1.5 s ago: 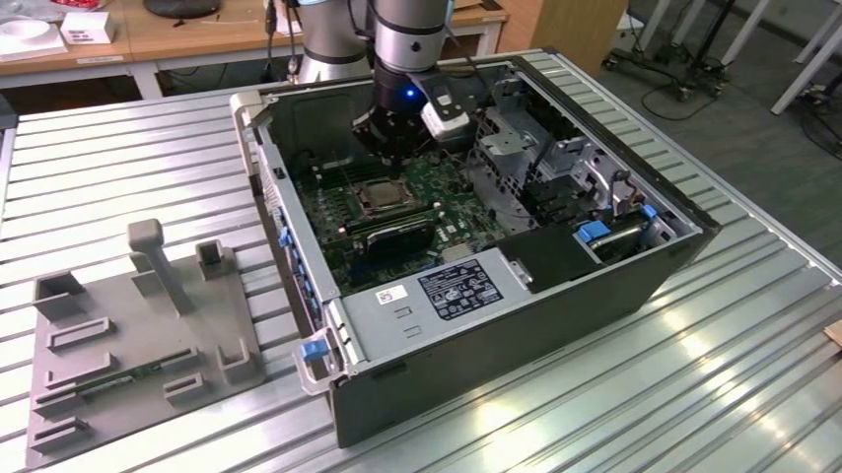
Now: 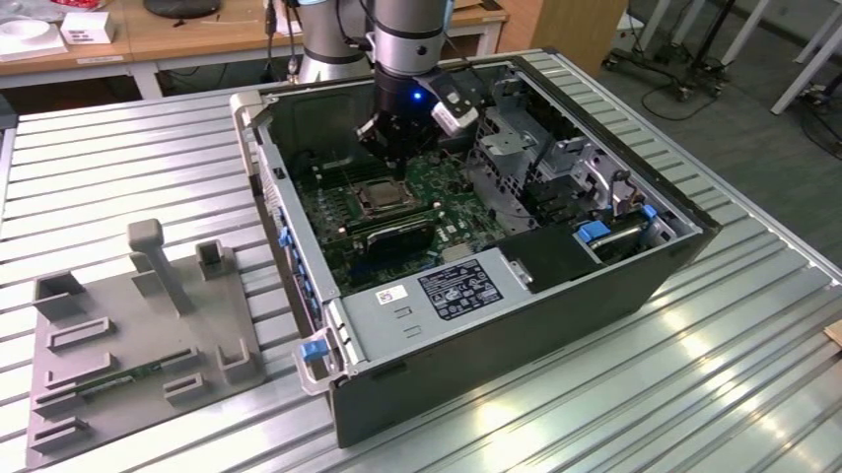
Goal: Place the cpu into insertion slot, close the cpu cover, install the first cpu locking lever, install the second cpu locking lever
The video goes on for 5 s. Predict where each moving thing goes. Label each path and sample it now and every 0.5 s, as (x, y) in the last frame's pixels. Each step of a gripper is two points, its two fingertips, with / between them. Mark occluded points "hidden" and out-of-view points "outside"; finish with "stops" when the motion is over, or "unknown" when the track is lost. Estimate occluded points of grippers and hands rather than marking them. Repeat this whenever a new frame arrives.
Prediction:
gripper: (399, 180)/(399, 180) (399, 180)/(399, 180) (397, 180)/(397, 180) (397, 180)/(397, 180) (396, 181)/(396, 181) (393, 182)/(393, 182) (385, 186)/(385, 186) (381, 188)/(380, 188) stops

